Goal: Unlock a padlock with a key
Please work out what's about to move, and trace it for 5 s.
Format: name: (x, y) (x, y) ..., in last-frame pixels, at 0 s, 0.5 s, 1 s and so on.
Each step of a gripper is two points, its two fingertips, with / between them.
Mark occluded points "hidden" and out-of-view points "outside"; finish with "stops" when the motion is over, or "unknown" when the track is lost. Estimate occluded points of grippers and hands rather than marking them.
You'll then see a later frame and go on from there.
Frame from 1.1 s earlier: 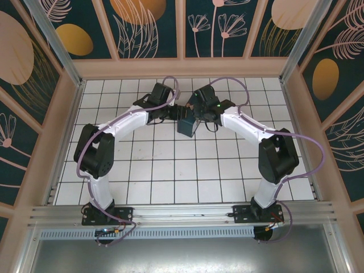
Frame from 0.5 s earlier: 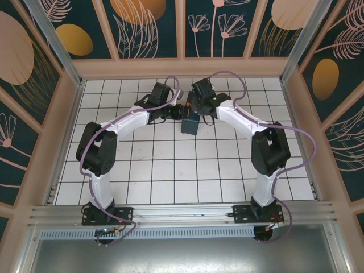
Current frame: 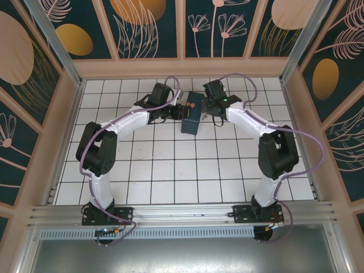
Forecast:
dark blue Starry Night tin box: (192, 113) (192, 113) (192, 113) (192, 113) (192, 113) (192, 113) (191, 113) (174, 113) (159, 117) stops
small brass padlock with keys: (205, 114) (218, 135) stops
robot's left gripper: (184, 111)/(189, 111) (182, 111)/(188, 111) (177, 109)/(183, 108) (176, 106)/(183, 105) (177, 129)/(185, 129) (174, 109)/(182, 108) (183, 108)/(190, 107) (179, 105)/(185, 103) (179, 107)/(186, 106) (147, 98)/(165, 97) (95, 128)/(115, 122)
robot's right gripper: (205, 105)/(209, 106) (216, 128)/(221, 130) (212, 122)/(220, 125) (202, 107)/(209, 109) (203, 81)/(211, 82) (205, 101)/(212, 103) (202, 115)/(204, 116) (183, 115)/(185, 116) (184, 125)/(187, 126) (201, 106)/(216, 109) (242, 128)/(262, 132)

